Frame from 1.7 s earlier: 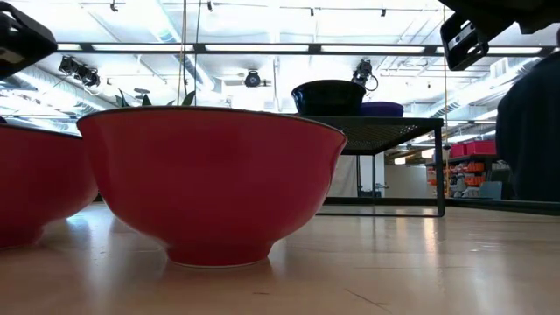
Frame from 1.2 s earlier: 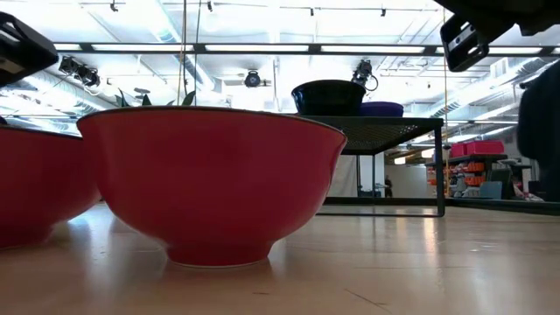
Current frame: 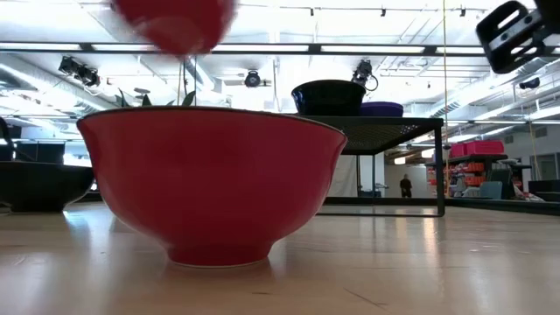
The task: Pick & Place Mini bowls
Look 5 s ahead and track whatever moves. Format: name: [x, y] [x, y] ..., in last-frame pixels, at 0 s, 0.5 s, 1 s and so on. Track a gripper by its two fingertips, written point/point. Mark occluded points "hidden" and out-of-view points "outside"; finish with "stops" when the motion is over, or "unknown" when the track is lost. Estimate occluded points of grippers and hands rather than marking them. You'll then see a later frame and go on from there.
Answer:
red bowl: [174, 12] [310, 20] hidden [317, 112] [317, 114] [316, 116] stops
robot's left gripper: outside outside [318, 81]/[318, 81] [317, 95]/[317, 95] [315, 96]/[314, 97] [314, 109]/[314, 109] [314, 106]/[314, 108] [317, 101]/[317, 101] [320, 87]/[320, 87] [293, 35]/[293, 35] [212, 64]/[212, 64]
robot's right gripper: outside outside outside outside outside outside outside outside outside/[467, 0] outside/[467, 1] [470, 9]/[467, 12]

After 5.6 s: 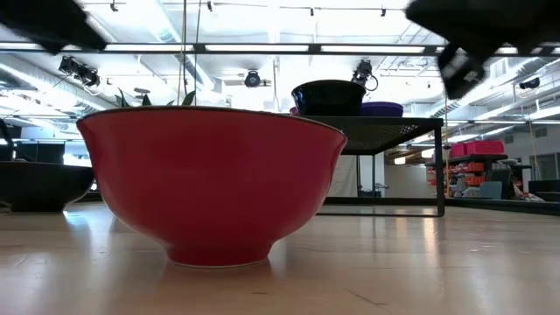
black bowl: [37, 186] [37, 186] [37, 186] [37, 186] [37, 186] [37, 186] [47, 172] [91, 136] [215, 96] [339, 56] [327, 77]
robot's left gripper: [101, 46]/[101, 46] [25, 169]/[24, 169] [31, 139]/[34, 142] [51, 166]/[59, 174] [61, 172]/[68, 177] [58, 175]/[63, 178] [52, 174]/[52, 175] [103, 98]/[103, 97] outside [326, 41]/[325, 41] [322, 64]/[322, 64]
robot's right gripper: [410, 7]/[408, 10] outside/[285, 3] outside/[275, 8] outside/[276, 9] outside/[279, 17] outside/[282, 16] outside outside outside outside outside

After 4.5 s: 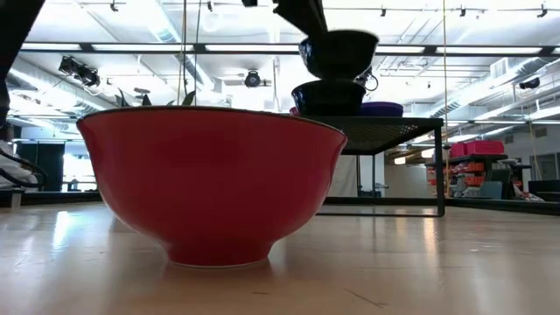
black bowl: [339, 56] [327, 77] [327, 82] [329, 88] stops
robot's left gripper: [326, 41]/[325, 41] [322, 64]/[322, 64] [321, 69]/[320, 69] [325, 70]/[321, 70] [324, 69]/[322, 68] [325, 70]/[323, 69] [270, 41]/[262, 30] [164, 77]/[157, 72] [123, 162]/[115, 153] [138, 139]/[131, 128] [144, 134]/[138, 123]
robot's right gripper: outside outside outside outside outside outside outside outside outside/[385, 1] [404, 70]/[323, 83] [359, 151]/[320, 141]

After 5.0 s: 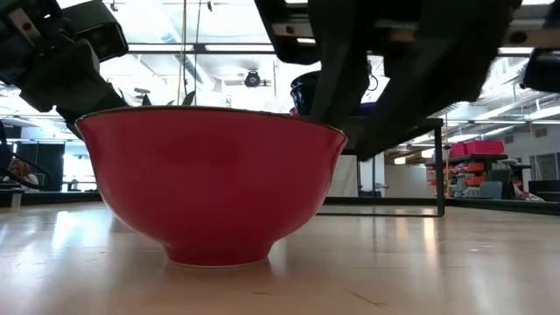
red bowl: [212, 183] [216, 181] [254, 104] [299, 10] [307, 52] [315, 94] [318, 112] stops
robot's left gripper: [144, 134]/[138, 123] [144, 134]/[138, 123] [144, 134]/[138, 124] [151, 129]/[146, 119] [152, 128]/[148, 119] [153, 127]/[149, 118] [153, 127]/[149, 118] [153, 127]/[149, 118] [153, 127]/[149, 118] [181, 80]/[180, 72] [192, 84]/[190, 85]
robot's right gripper: [359, 151]/[320, 141] [321, 155]/[320, 154] outside outside [321, 65]/[321, 65] [322, 96]/[322, 96] [320, 97]/[320, 95] [318, 88]/[318, 88] [327, 96]/[327, 96] [310, 23]/[310, 23] outside

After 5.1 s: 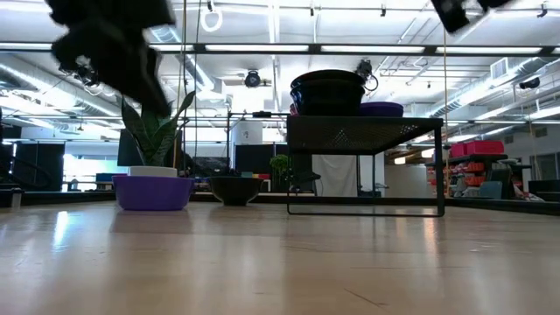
purple bowl: [153, 192] [153, 192] [159, 181] [233, 129] [347, 54] [360, 40] [373, 27] [383, 26] [379, 78] [378, 101] [379, 109]
robot's left gripper: [173, 112]/[168, 114] [149, 178]/[139, 184] [148, 183]/[147, 183] [180, 43]/[179, 43] outside outside [319, 50]/[295, 23] [323, 56]/[317, 32] [325, 53]/[318, 28] [324, 53]/[318, 28] [309, 77]/[308, 58]
robot's right gripper: outside outside outside outside outside outside outside [377, 24]/[377, 24] [369, 86]/[369, 86] [367, 101]/[367, 102] [379, 73]/[378, 79]

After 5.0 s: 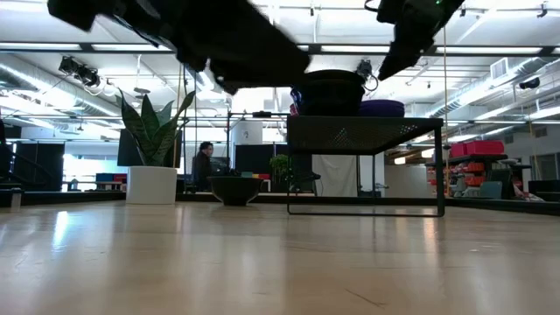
black bowl: [235, 191] [235, 191] [235, 191] [233, 191] [236, 171] [267, 67] [298, 15] [327, 40] [329, 58] [328, 66] [328, 73]
robot's left gripper: [309, 77]/[308, 58] [221, 106]/[223, 109] [233, 168]/[234, 175] [234, 184]/[234, 189] [228, 190]/[228, 191] [172, 132]/[171, 131] outside [325, 26]/[325, 26] [323, 49]/[323, 49] [325, 57]/[324, 56] [328, 71]/[327, 70]
robot's right gripper: [379, 73]/[378, 79] outside/[423, 7] [518, 17]/[513, 23] [505, 25]/[500, 30] [504, 23]/[500, 28] [477, 33]/[473, 37] [457, 33]/[454, 37] stops

